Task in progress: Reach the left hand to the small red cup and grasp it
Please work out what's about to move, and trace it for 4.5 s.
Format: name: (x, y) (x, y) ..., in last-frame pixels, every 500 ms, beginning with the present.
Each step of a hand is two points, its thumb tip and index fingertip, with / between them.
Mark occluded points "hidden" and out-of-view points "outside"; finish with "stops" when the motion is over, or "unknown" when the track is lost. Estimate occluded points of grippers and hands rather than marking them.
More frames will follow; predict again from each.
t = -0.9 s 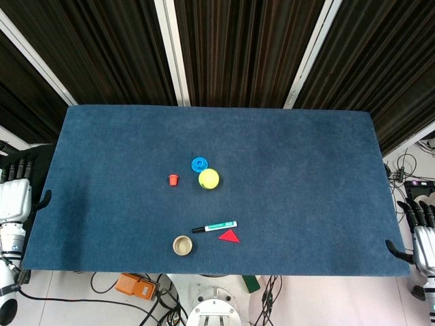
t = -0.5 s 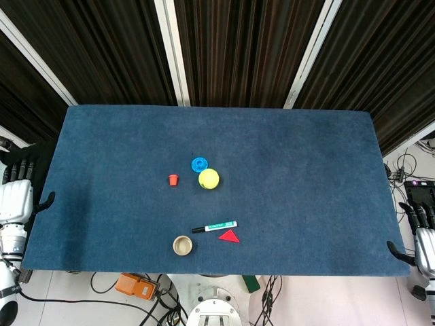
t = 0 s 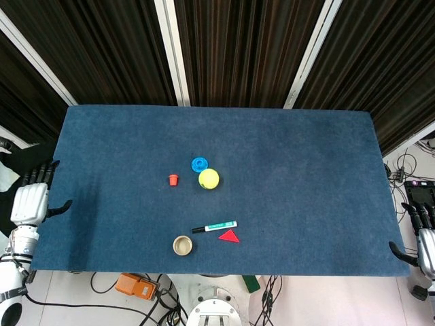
small red cup: (173, 180) (173, 180) (173, 180) (173, 180) (173, 180) (173, 180) (173, 180) (169, 176) (171, 173) (164, 162)
left robot hand: (71, 201)/(58, 162) (112, 199)/(111, 163) (145, 195)/(152, 164) (163, 195)/(169, 168) (169, 192)/(174, 170) (172, 187)/(174, 173) (173, 186)/(174, 174) (167, 182)/(170, 170) (169, 179)/(172, 166) (162, 169)/(165, 154)

